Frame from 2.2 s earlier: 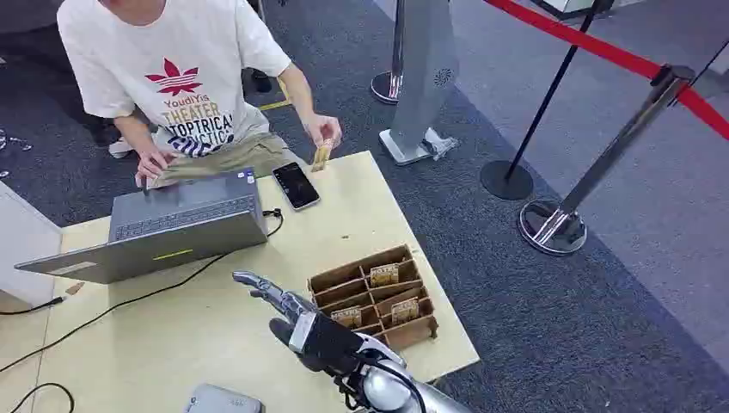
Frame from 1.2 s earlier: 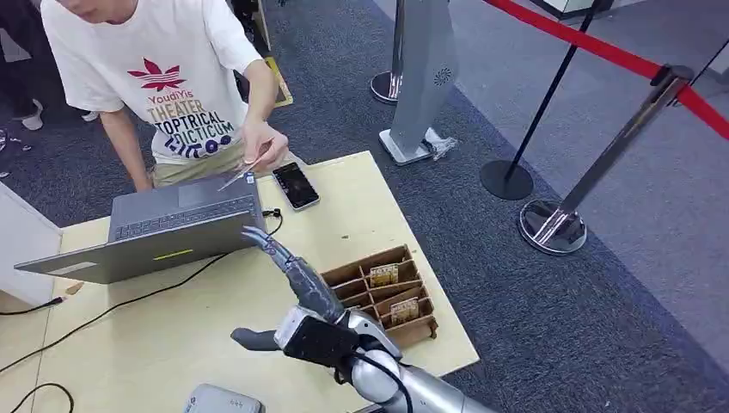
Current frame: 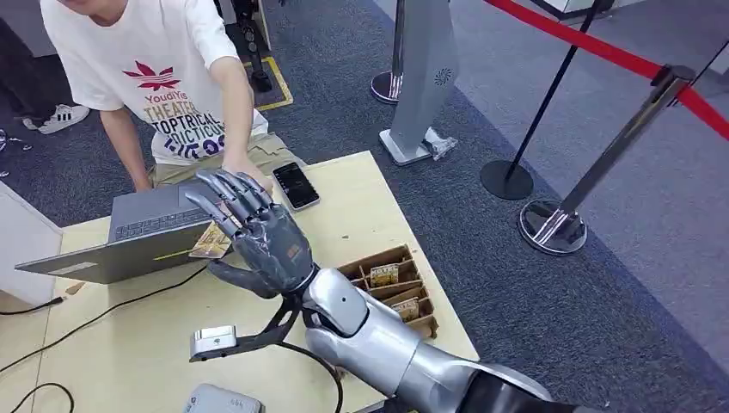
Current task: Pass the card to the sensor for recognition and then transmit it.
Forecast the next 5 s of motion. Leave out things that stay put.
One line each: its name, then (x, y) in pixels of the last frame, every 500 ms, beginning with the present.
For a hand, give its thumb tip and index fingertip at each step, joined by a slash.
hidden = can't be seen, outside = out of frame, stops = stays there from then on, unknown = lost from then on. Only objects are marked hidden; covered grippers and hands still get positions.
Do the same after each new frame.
pale printed card: (215, 240) (210, 235) (205, 232) (200, 232) hidden hidden (194, 395) (199, 402) hidden hidden (214, 403)
robot hand: (210, 266)/(186, 195) (208, 248)/(194, 212) (201, 238)/(205, 216) (172, 275)/(178, 254) (126, 372)/(123, 360) (134, 408)/(128, 393) (178, 403)/(173, 378) (203, 408)/(202, 378) (211, 411)/(214, 382) (215, 408)/(220, 379) (216, 402)/(222, 373)
human hand on the left: (153, 191)/(146, 202) (153, 191)/(146, 202) (153, 191)/(146, 202) (153, 191)/(146, 202) (154, 191)/(148, 202) (154, 191)/(147, 202) (153, 191)/(146, 202) (149, 191)/(144, 203) (158, 188)/(152, 200) (166, 184)/(159, 197) (167, 184)/(160, 196)
human hand on the right: (232, 205)/(247, 210) (235, 204)/(250, 209) (280, 193)/(293, 198) (336, 180)/(338, 184) (320, 182)/(313, 186) (319, 187)/(316, 190) (330, 194)/(337, 195) (330, 196)/(344, 196) (327, 193)/(344, 193) (328, 194)/(344, 194) (333, 196)/(345, 196)

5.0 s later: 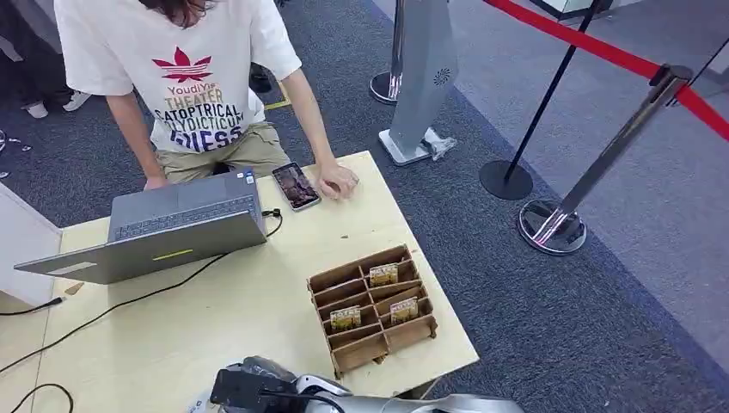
pale printed card: (214, 403) (198, 323) (208, 225) (217, 151) (215, 152) (253, 166) (322, 163) (350, 190) stops
robot hand: (216, 402)/(222, 373) (194, 322)/(205, 291) (205, 220)/(221, 191) (212, 148)/(229, 121) (215, 159)/(214, 125) (229, 196)/(212, 139) (235, 208)/(236, 128) (252, 221)/(272, 144) (294, 245)/(296, 209) (311, 268)/(306, 237) (319, 288)/(311, 251)
human hand on the right: (333, 196)/(345, 196) (335, 195)/(345, 193) (303, 175)/(311, 178) (241, 148)/(250, 156) (226, 143)/(238, 149) (255, 152)/(269, 157) (315, 157)/(328, 160) (339, 181)/(351, 181) (336, 186)/(348, 188) stops

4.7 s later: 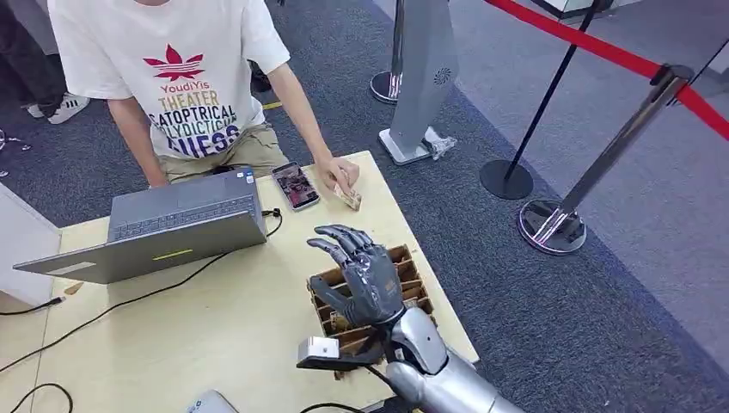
pale printed card: (347, 196) (345, 191) (344, 187) (342, 181) stops
robot hand: (313, 281)/(308, 242) (322, 292)/(313, 257) (328, 292)/(316, 262) (331, 286)/(317, 254) (333, 288)/(320, 248) (336, 295)/(322, 257) (335, 302)/(323, 273) (336, 307)/(328, 284) (338, 302)/(327, 276) (342, 298)/(334, 282) (345, 295)/(339, 284)

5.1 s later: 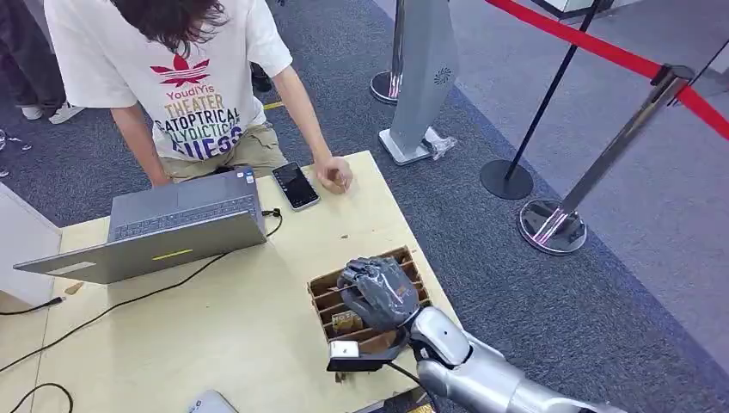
pale printed card: (341, 179) (339, 181) (336, 186) hidden (334, 201) stops
gold hotel card: hidden (330, 274) (298, 234) (239, 186) (231, 177) (233, 185) (271, 188) (309, 191) (340, 194) (341, 192) (331, 168)
robot hand: (345, 294)/(339, 284) (322, 275)/(321, 261) (298, 230)/(297, 218) (239, 183)/(238, 167) (226, 177)/(224, 159) (226, 197)/(232, 163) (230, 249)/(238, 192) (234, 300)/(245, 220) (237, 345)/(248, 248) (236, 364)/(243, 267) (236, 369)/(238, 273)
human hand on the left: (171, 184)/(164, 195) (171, 184)/(164, 195) (171, 184)/(164, 195) (170, 185)/(163, 196) (167, 186)/(161, 197) (166, 186)/(160, 197) (168, 185)/(161, 197) (170, 184)/(163, 196) (171, 184)/(164, 195) (173, 179)/(166, 191) (192, 162)/(187, 177)
human hand on the right: (337, 189)/(346, 185) (335, 191)/(344, 187) (329, 191)/(341, 189) (331, 189)/(343, 191) (245, 177)/(259, 188) (238, 178)/(253, 187) (272, 180)/(286, 185) (306, 181)/(320, 183) (333, 184)/(347, 185) (330, 187)/(349, 196) (328, 169)/(337, 171)

